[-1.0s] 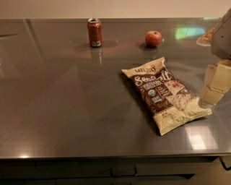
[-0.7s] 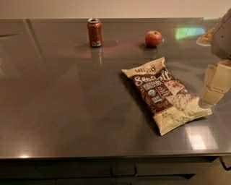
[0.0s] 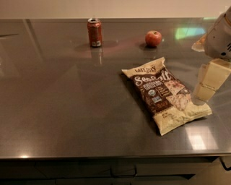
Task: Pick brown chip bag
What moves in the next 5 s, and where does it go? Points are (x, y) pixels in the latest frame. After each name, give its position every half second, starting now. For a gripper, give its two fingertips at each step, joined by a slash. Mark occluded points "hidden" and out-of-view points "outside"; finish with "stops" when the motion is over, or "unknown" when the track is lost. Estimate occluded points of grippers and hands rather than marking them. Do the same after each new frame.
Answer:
brown chip bag: (166, 95) (166, 95) (166, 95) (166, 95) (166, 95) (165, 95) (163, 96) (161, 96) (161, 93) (162, 85) (162, 78)
robot gripper: (193, 48)/(197, 103) (195, 57)/(196, 108) (197, 68)/(195, 116) (194, 75)/(189, 119) (190, 81)/(184, 121) (186, 88)/(181, 119) (182, 95)/(181, 110) (180, 98)/(180, 102) (179, 92)/(180, 96) (177, 82)/(179, 86) (176, 69)/(178, 73)

